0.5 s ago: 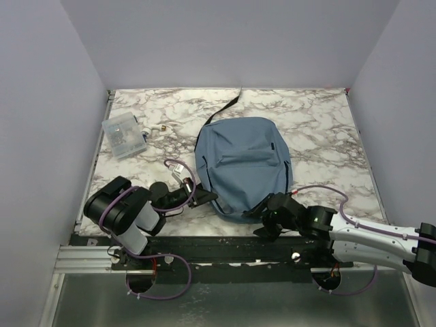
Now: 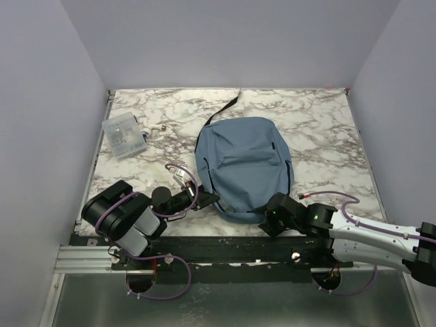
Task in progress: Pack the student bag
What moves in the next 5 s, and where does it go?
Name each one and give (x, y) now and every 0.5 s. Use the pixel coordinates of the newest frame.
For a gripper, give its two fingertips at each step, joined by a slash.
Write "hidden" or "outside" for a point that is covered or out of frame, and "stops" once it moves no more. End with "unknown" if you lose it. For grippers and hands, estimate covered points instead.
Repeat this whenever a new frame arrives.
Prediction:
blue backpack: (244, 168) (244, 168) (244, 167) (244, 165) (243, 159) (246, 160) (247, 162) (247, 162) (246, 166) (246, 171) (246, 172)
robot's left gripper: (220, 196)/(220, 196) (218, 193)/(218, 193) (218, 194)/(218, 194) (220, 196)/(225, 196) (210, 205)/(216, 202) (232, 167)/(240, 170) (243, 184)/(247, 184) (252, 189)/(253, 189) (252, 192)/(252, 192) (257, 211)/(257, 211) (254, 217)/(254, 217)
robot's right gripper: (254, 210)/(259, 224) (254, 202)/(258, 217) (257, 214)/(257, 214) (250, 201)/(250, 201) (253, 182)/(253, 182) (258, 183)/(258, 183) (256, 185)/(256, 185) (257, 185)/(257, 185) (254, 188)/(258, 189) (263, 210)/(271, 219) (265, 208)/(274, 219)

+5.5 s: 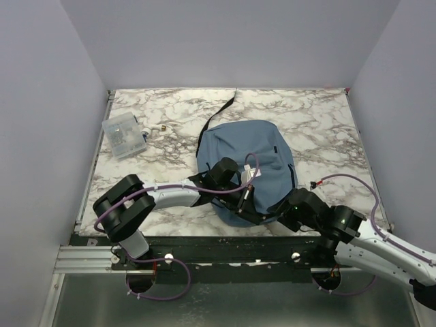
robot's left gripper: (260, 223)/(260, 223) (253, 220)/(253, 220) (223, 203)/(223, 203) (233, 208)/(233, 208) (231, 204)/(231, 204) (228, 205)/(228, 205) (226, 204)/(226, 204) (204, 174)/(204, 174) (200, 164)/(206, 161) (181, 155)/(194, 159) (127, 157)/(150, 168)
robot's right gripper: (269, 209)/(278, 218) (273, 214)/(273, 214) (280, 209)/(280, 209) (245, 220)/(265, 226) (235, 210)/(248, 196) (235, 219)/(240, 202) (234, 216)/(234, 216) (233, 220)/(233, 220) (233, 223)/(233, 214) (232, 168)/(254, 154) (301, 136)/(323, 133)

